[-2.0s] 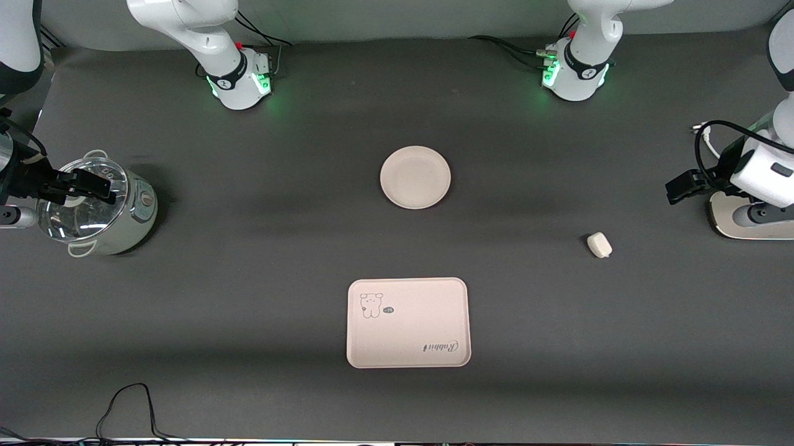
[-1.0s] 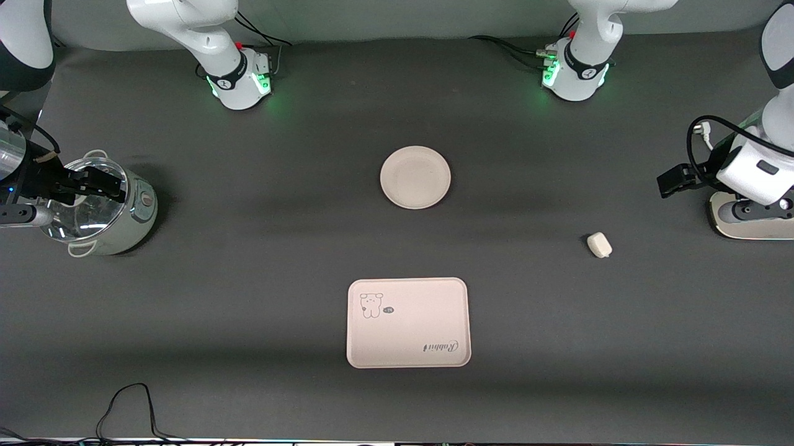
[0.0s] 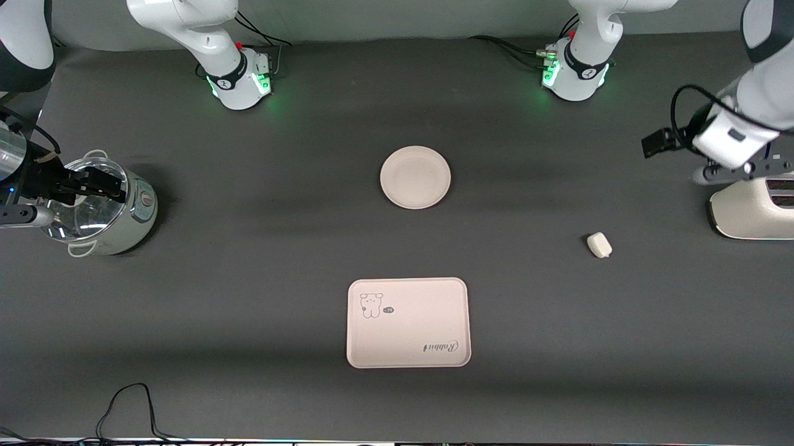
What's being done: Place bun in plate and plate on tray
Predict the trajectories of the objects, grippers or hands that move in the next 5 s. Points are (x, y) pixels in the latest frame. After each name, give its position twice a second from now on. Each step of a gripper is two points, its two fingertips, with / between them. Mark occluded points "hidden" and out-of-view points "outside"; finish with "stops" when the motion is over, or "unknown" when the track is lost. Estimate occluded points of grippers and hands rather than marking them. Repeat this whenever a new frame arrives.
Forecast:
small white bun: (599, 245) (599, 245) (599, 245) (599, 245) (599, 246) (601, 246) (630, 222) (670, 182) (658, 165) (602, 166) hidden
robot's left gripper: (648, 152)/(695, 147) (630, 163)/(673, 159) (596, 211)/(632, 207) (579, 232)/(610, 228) (582, 237)/(606, 234) (594, 240)/(598, 239) (620, 219)/(625, 218) (669, 157)/(675, 156) (666, 152)/(672, 151) (590, 155)/(596, 153) (482, 167)/(487, 166)

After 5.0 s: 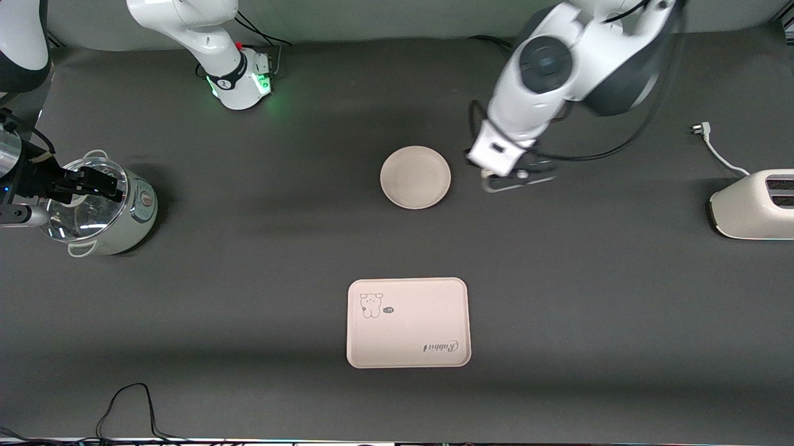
robot's left gripper: (489, 167)/(494, 165) (437, 180)/(440, 180) (420, 183)/(423, 182) (411, 183)/(424, 178) (403, 187)/(433, 177) (445, 210)/(478, 198) (568, 230)/(610, 219) (663, 218)/(711, 210) (707, 208)/(758, 199) (697, 202)/(749, 195) (699, 200)/(751, 193)
robot's right gripper: (73, 199)/(119, 198) (73, 199)/(119, 197) (73, 199)/(119, 197) (73, 199)/(119, 197) (73, 198)/(119, 197) (75, 198)/(121, 196) (147, 190)/(192, 185) (267, 151)/(312, 145) (332, 124)/(374, 114) (334, 138)/(373, 130) (346, 163)/(380, 156)

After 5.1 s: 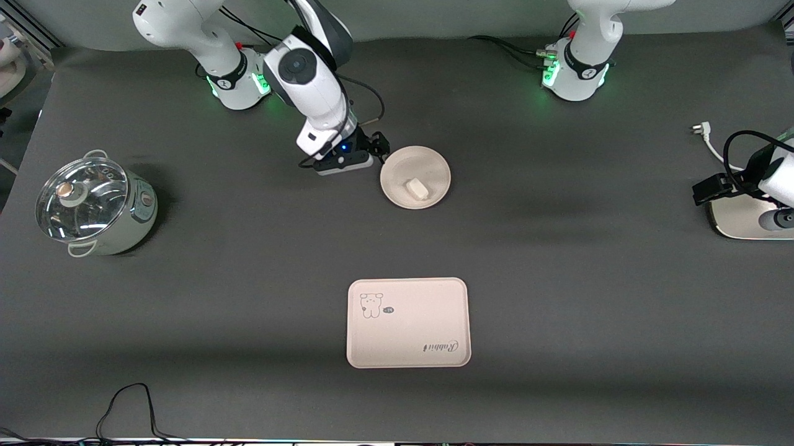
small white bun: (418, 190) (418, 190) (418, 190) (418, 191) (417, 195) (412, 200) (412, 197) (415, 225) (419, 294) (413, 326) (410, 329)
round cream plate: (416, 177) (416, 177) (416, 177) (416, 178) (415, 181) (411, 184) (413, 178) (415, 208) (418, 277) (413, 310) (410, 314)
robot's left gripper: (699, 200)/(751, 193) (698, 200)/(750, 193) (702, 194)/(755, 186) (707, 189)/(761, 180) (708, 189)/(762, 179) (707, 190)/(760, 180) (704, 189)/(757, 179) (702, 188)/(754, 179) stops
robot's right gripper: (349, 168)/(382, 162) (360, 186)/(390, 182) (366, 184)/(395, 180) (374, 185)/(388, 183) (381, 184)/(383, 184) (372, 186)/(374, 186) (373, 176)/(375, 175) (373, 207)/(374, 207) (375, 279)/(376, 279) (369, 315)/(371, 315) (370, 313)/(372, 313)

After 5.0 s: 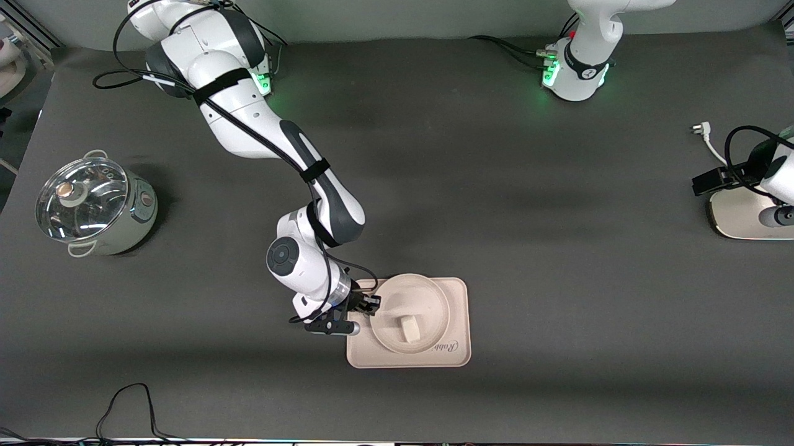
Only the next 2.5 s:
robot's right gripper: (371, 312)/(372, 312) (367, 312)/(377, 312) (348, 312)/(379, 313) (253, 261)/(291, 262) (116, 190)/(163, 186) (78, 197)/(123, 193)

